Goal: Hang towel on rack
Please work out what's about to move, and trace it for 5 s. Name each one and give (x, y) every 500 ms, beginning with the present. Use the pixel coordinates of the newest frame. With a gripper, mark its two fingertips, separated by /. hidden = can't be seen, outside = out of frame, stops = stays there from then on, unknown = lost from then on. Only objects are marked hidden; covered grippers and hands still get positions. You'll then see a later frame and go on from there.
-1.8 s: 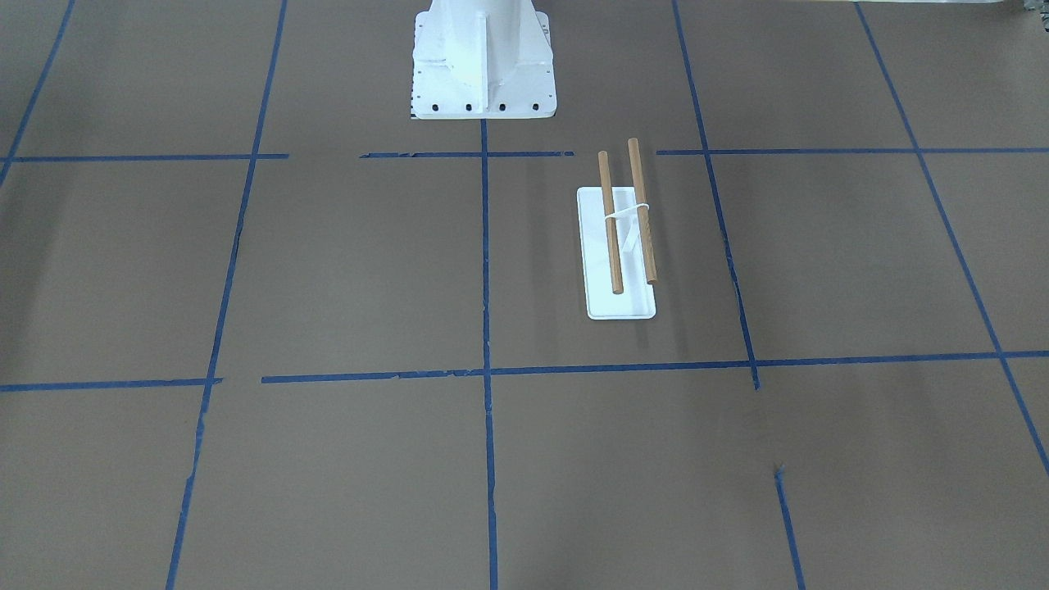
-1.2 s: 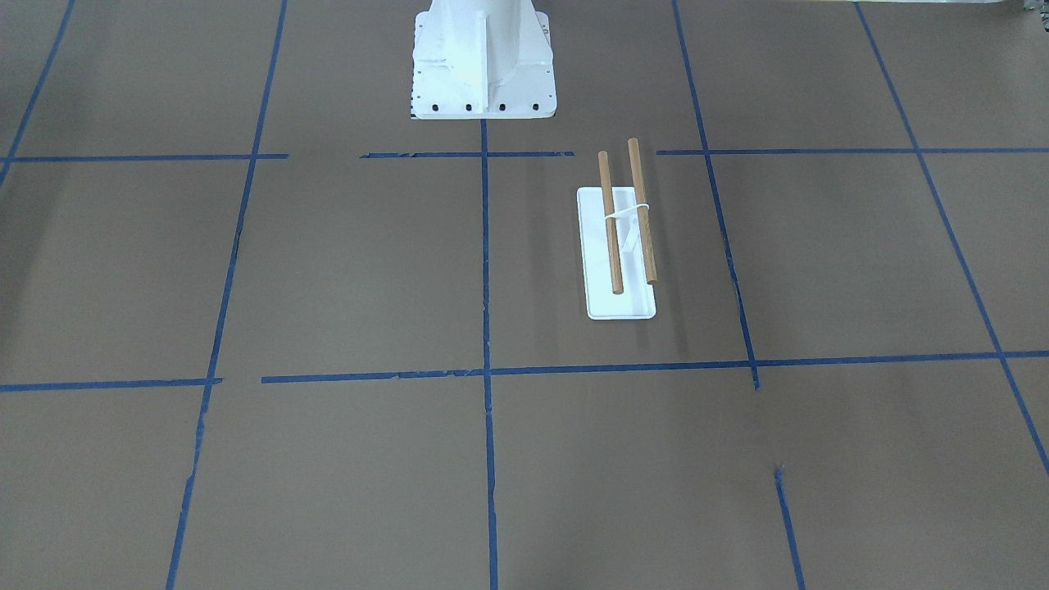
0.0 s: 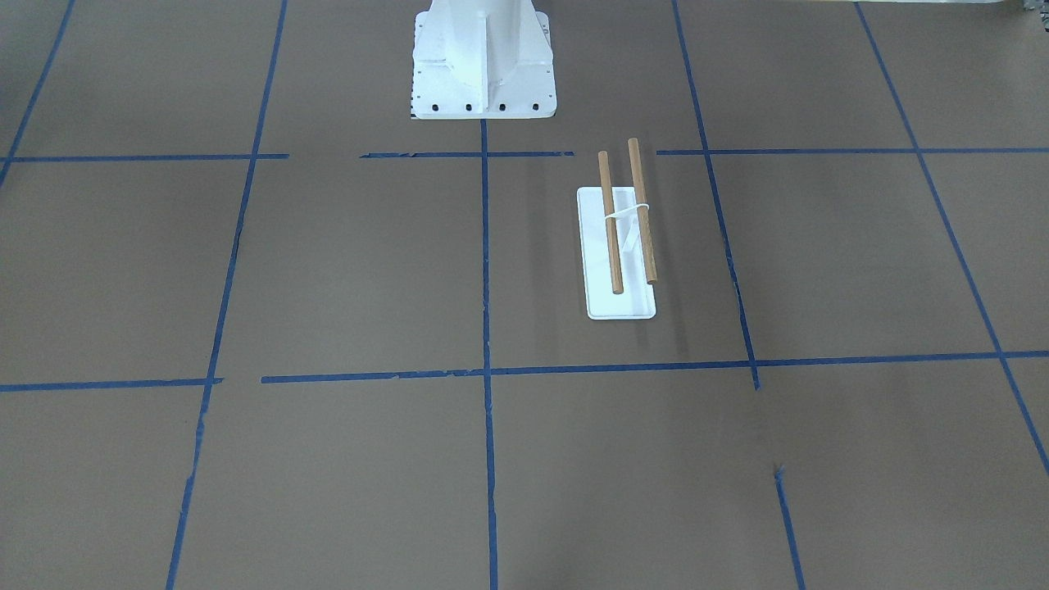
purple towel: hidden hidden hidden hidden hidden hidden hidden hidden (414, 275) (450, 245) (486, 216)
robot's left gripper: outside outside outside outside outside outside outside outside (1036, 293)/(972, 261) (846, 286)/(812, 256) (634, 249)/(598, 223)
robot's right gripper: outside outside outside outside outside outside outside (262, 321)/(254, 326) (421, 228)/(414, 232) (471, 191)/(465, 196) (482, 183)/(476, 188)

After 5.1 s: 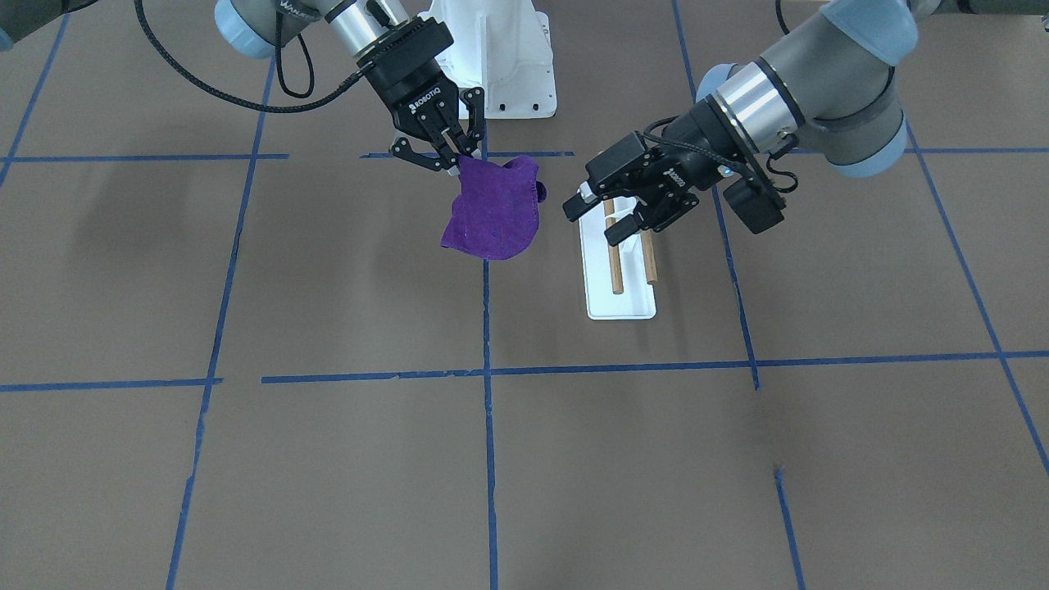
purple towel: (493, 210) (493, 210) (493, 210) (492, 211) (491, 214) (495, 218) (501, 219) (496, 210) (501, 201) (529, 194) (575, 199)
robot's left gripper: (610, 241)/(572, 216) (549, 215)/(508, 190) (528, 207)/(492, 186) (508, 206)/(498, 202) (500, 203)/(499, 202) (500, 200)/(499, 199) (500, 185)/(498, 184) (496, 163)/(495, 162) (494, 160)/(492, 158) (524, 157)/(523, 156) (570, 174)/(568, 174)
robot's right gripper: (482, 183)/(476, 187) (483, 183)/(477, 188) (483, 182)/(477, 187) (483, 181)/(477, 186) (483, 176)/(476, 182) (488, 145)/(439, 180) (456, 128)/(398, 167) (419, 138)/(357, 176) (272, 194)/(197, 230) (183, 224)/(97, 253) (119, 237)/(31, 265)

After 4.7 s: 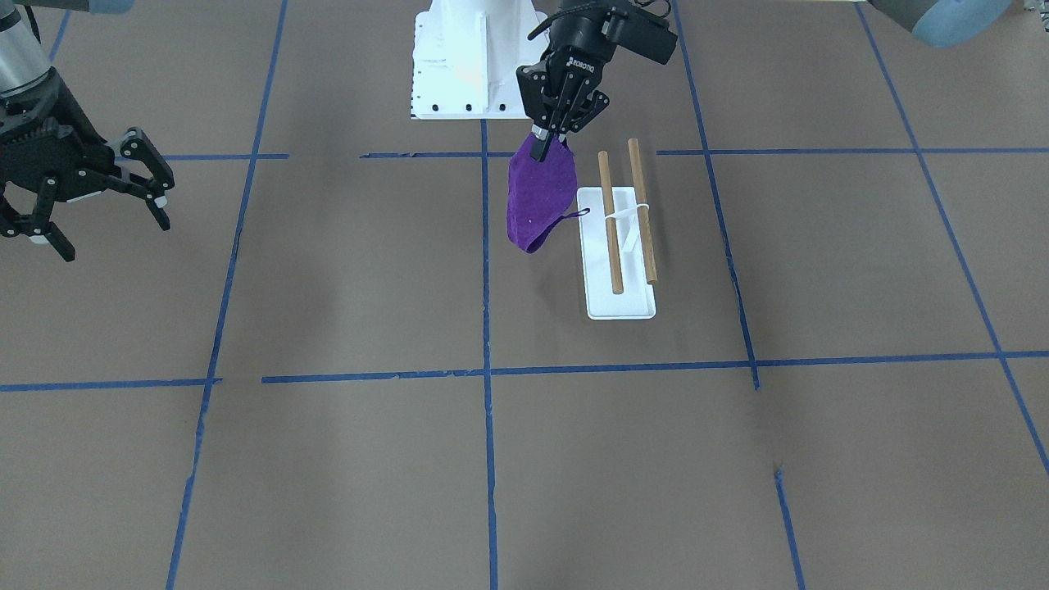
purple towel: (539, 192) (595, 204) (647, 215) (644, 218) stops
robot's left gripper: (537, 160)/(536, 160) (599, 183)/(597, 183) (708, 201)/(706, 202) (713, 208)/(711, 209) (693, 212)/(692, 212) (692, 211)/(683, 215) (713, 190)/(663, 202) (756, 185)/(693, 197) (824, 175)/(752, 179) (979, 174)/(893, 173) outside
robot's right gripper: (165, 228)/(77, 256) (90, 246)/(1, 272) (11, 260)/outside outside outside outside outside outside outside outside outside

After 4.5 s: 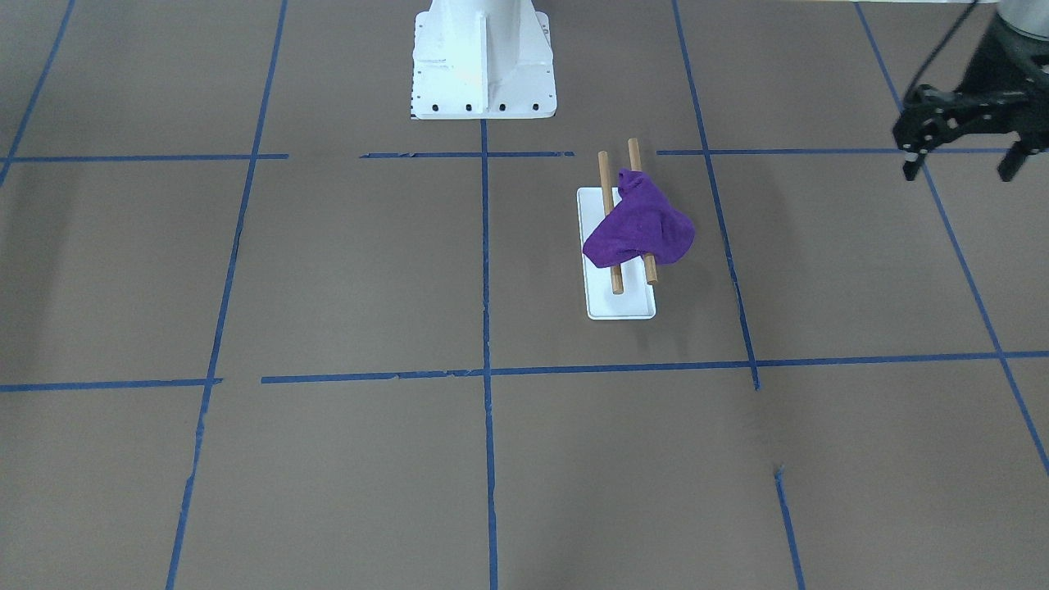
robot's left gripper: (999, 177)/(911, 175) outside outside outside outside outside outside stops

